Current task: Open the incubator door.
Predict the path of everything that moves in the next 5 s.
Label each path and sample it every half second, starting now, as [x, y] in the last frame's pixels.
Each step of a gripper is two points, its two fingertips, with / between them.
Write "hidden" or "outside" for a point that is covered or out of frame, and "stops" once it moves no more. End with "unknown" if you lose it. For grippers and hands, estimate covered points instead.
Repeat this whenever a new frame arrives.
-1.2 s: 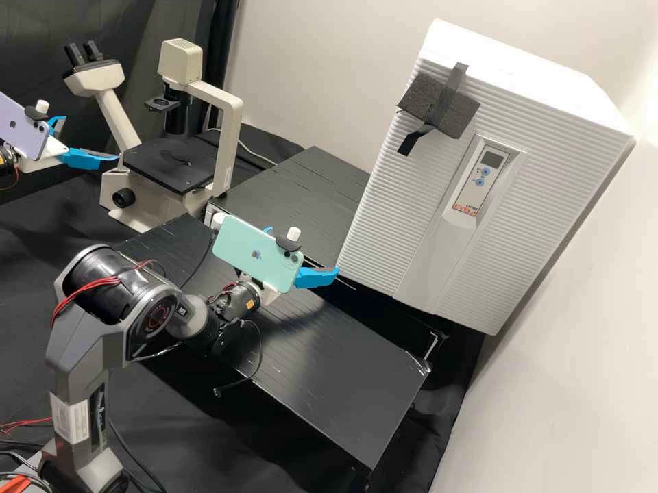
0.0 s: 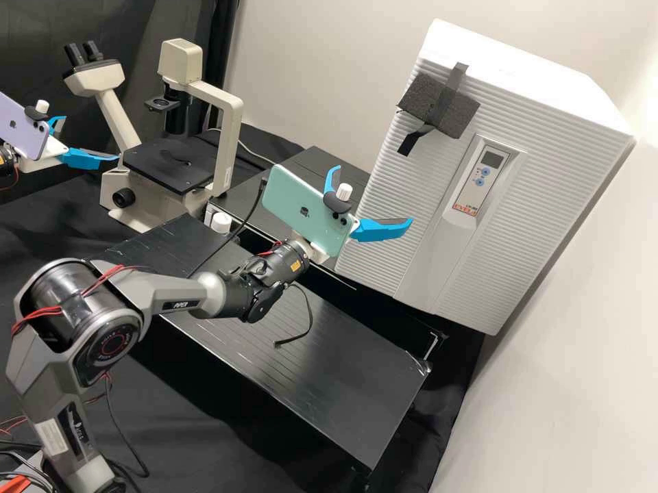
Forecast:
robot's right gripper: [405, 223]/[336, 171] [407, 199]/[364, 166] [410, 197]/[368, 164] [412, 203]/[371, 169] [412, 204]/[371, 170] [413, 207]/[371, 174] [411, 213]/[368, 179] [417, 227]/[374, 189] [418, 233]/[346, 167] [405, 202]/[333, 151] [419, 213]/[353, 157]

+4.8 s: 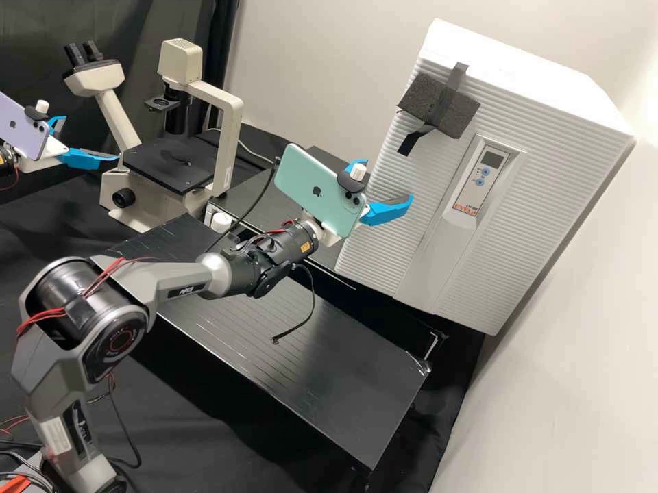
white ribbed incubator door: [475, 196] [475, 196] [475, 196] [475, 196] [475, 196] [475, 198] [476, 203] [479, 214] [487, 228] stops
robot's right gripper: [415, 215]/[349, 161] [411, 197]/[369, 163] [411, 200]/[371, 166] [412, 199]/[371, 166] [414, 202]/[372, 169] [415, 206]/[372, 175] [414, 216]/[368, 183] [413, 245]/[371, 199] [425, 301]/[365, 207] [411, 286]/[345, 189] [356, 198]/[273, 147]

